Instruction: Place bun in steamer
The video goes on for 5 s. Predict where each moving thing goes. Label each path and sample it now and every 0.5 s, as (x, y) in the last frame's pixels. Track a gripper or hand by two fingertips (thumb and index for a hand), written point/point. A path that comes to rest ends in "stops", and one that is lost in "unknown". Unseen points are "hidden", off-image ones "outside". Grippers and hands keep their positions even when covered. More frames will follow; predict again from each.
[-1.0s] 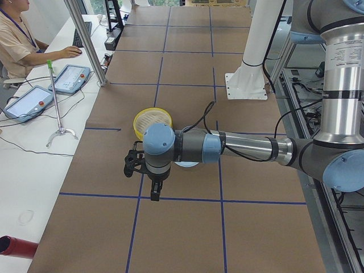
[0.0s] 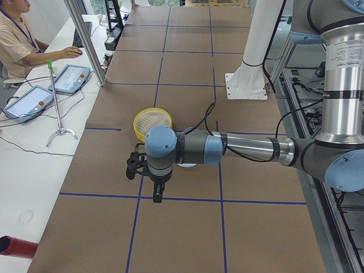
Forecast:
white bun: hidden hidden hidden (188, 154) (188, 154) (188, 154) (188, 154) (182, 147) (166, 128) (157, 120) (152, 119)
black robot gripper: (158, 202)/(159, 193) (166, 199)/(167, 190) (173, 182)/(174, 174) (183, 170)/(183, 162) (193, 162)/(193, 155) (192, 161)/(192, 154) (190, 160)/(190, 154) (183, 153)/(183, 147) (166, 132)/(166, 128) (156, 123)/(157, 119) (152, 122)/(152, 118)
person's hand: (76, 49)/(82, 51) (70, 45)/(76, 44) (69, 43)/(75, 41) (70, 41)/(76, 39) (74, 35)/(79, 33) (74, 34)/(79, 33) (74, 34)/(79, 32) (73, 35)/(78, 33) (70, 40)/(76, 38) (70, 42)/(76, 41) (70, 43)/(76, 42)

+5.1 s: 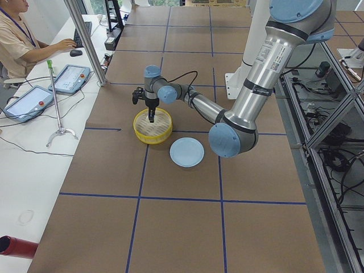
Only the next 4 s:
black robot gripper: (151, 122)/(152, 118) (153, 124)/(154, 120) (155, 126)/(156, 121) (153, 127)/(154, 121) (151, 134)/(152, 127) (153, 163)/(154, 156) (155, 193)/(156, 184) (164, 209)/(166, 200) (172, 214)/(173, 204)
person's hand: (71, 43)/(76, 42) (73, 46)/(79, 46) (75, 49)/(81, 50) stops

